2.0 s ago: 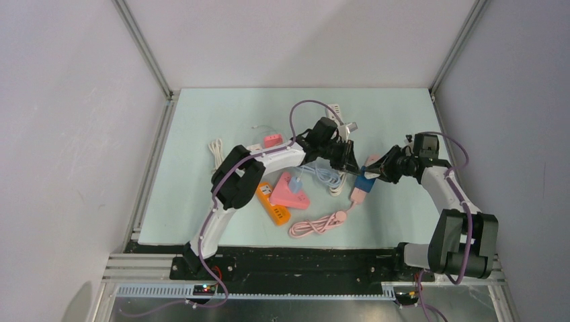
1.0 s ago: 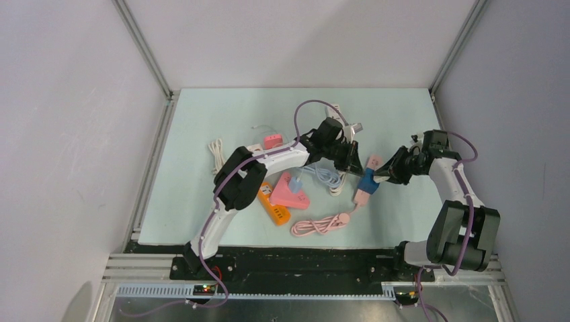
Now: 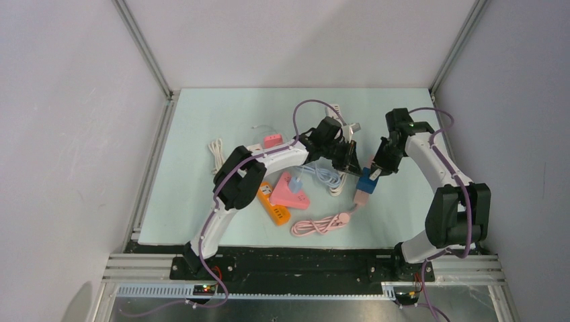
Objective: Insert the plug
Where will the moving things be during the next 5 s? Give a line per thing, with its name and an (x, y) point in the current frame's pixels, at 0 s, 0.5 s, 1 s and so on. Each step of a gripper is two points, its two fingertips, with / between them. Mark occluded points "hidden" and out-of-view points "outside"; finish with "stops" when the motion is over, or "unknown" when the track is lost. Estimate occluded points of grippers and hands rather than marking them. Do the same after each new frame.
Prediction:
white plug adapter: (376, 173) (374, 173) (374, 173) (372, 174) (368, 176) (366, 176) (366, 176) (367, 176) (374, 168) (364, 158) (345, 149)
robot's left gripper: (362, 176)/(363, 176) (362, 176)/(363, 176) (362, 176)/(363, 176) (362, 176)/(363, 176) (362, 175)/(363, 175) (362, 174)/(363, 174) (363, 174)/(364, 174) (363, 174)/(364, 174) (363, 174)/(364, 174) (330, 153)/(339, 153) (317, 119)/(323, 129)
robot's right gripper: (371, 174)/(375, 176) (371, 174)/(374, 176) (370, 174)/(373, 175) (370, 174)/(373, 176) (362, 176)/(367, 179) (360, 176)/(372, 183) (358, 178)/(367, 182) (364, 177)/(368, 178) (372, 171)/(375, 173) (358, 156)/(361, 158) (338, 154)/(338, 153)

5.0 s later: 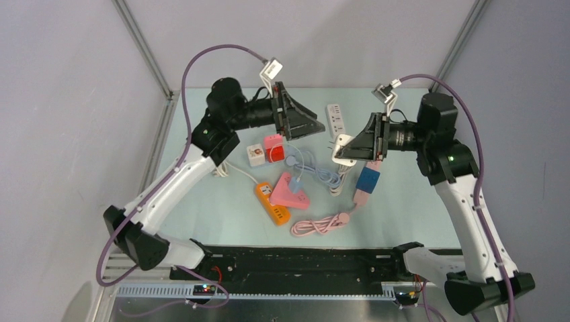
white plug adapter: (345, 149) (346, 149) (344, 147) (343, 145) (342, 145) (341, 142) (343, 125) (344, 111) (346, 103) (350, 99) (374, 119)
robot's left gripper: (317, 116)/(325, 125) (327, 138)/(324, 152) (336, 142)/(333, 149) (337, 142)/(337, 142) (339, 140)/(339, 141) (340, 139)/(340, 140) (342, 124)/(342, 125) (339, 106)/(340, 106) (339, 101)/(339, 101) (339, 102)/(341, 101) (338, 132)/(351, 131)
robot's right gripper: (338, 153)/(338, 152) (340, 155)/(339, 153) (335, 151)/(334, 149) (335, 149)/(334, 148) (336, 147)/(335, 146) (332, 149)/(332, 149) (332, 145)/(335, 143) (331, 127)/(334, 128) (335, 114)/(337, 114) (342, 108)/(342, 108) (387, 128)/(389, 130)

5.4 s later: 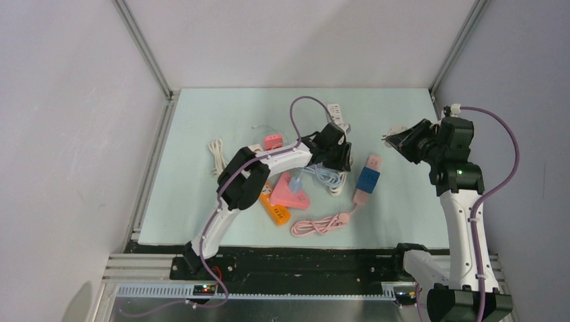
white plug adapter: (395, 136) (380, 140) (356, 144) (337, 146) (335, 152) stops
white power strip: (337, 122) (338, 130) (336, 148) stops
pink triangular power strip: (289, 194) (289, 194) (281, 202) stops
orange power strip: (273, 204) (273, 204) (263, 209) stops
light blue coiled cable: (314, 171) (312, 178) (298, 187) stops
robot's left gripper: (340, 167)/(348, 169) (336, 183)/(336, 183) (320, 200)/(325, 203) (313, 173)/(326, 182) (288, 153)/(302, 159) (286, 155)/(300, 160) stops
robot's right gripper: (389, 139)/(391, 141) (370, 145)/(372, 147) (348, 146)/(351, 147) (332, 146)/(335, 147) (331, 156)/(334, 157) stops

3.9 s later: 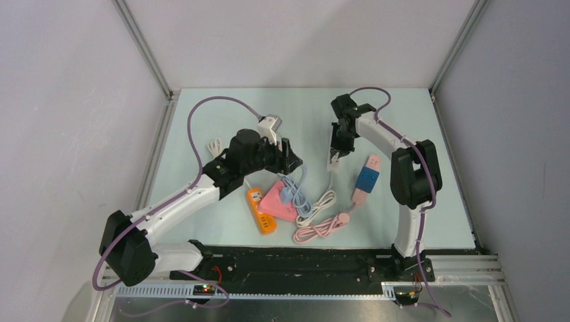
robot's left gripper: (287, 156)/(301, 160) (286, 158)/(300, 162) (286, 157)/(300, 162) (286, 157)/(300, 161) (284, 156)/(299, 161) (283, 156)/(299, 160) (281, 157)/(298, 161) (280, 156)/(297, 160) (279, 157)/(296, 161) (276, 155)/(293, 159) (265, 148)/(284, 151)

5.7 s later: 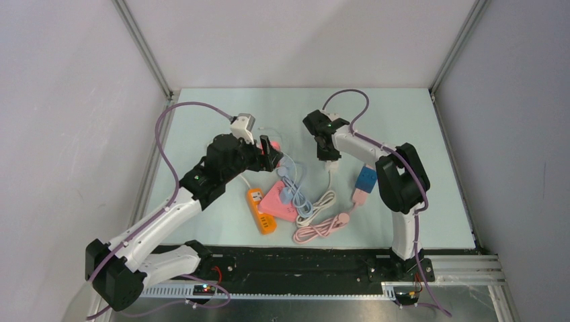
robot's left gripper: (262, 150)/(281, 153) (260, 149)/(280, 152) (259, 150)/(279, 152) (258, 149)/(278, 152) (258, 153)/(278, 156) (256, 152)/(276, 154) (255, 152)/(275, 154) (254, 151)/(274, 153) (246, 155)/(270, 157) (227, 165)/(253, 166) (193, 178)/(217, 176)
robot's right gripper: (329, 163)/(332, 163) (329, 165)/(332, 166) (314, 157)/(336, 160) (326, 165)/(339, 166) (326, 162)/(340, 162) (333, 156)/(335, 156) (332, 157)/(335, 157) (332, 158)/(335, 158) (321, 157)/(344, 158) (340, 139)/(367, 146) (409, 161)/(432, 181)

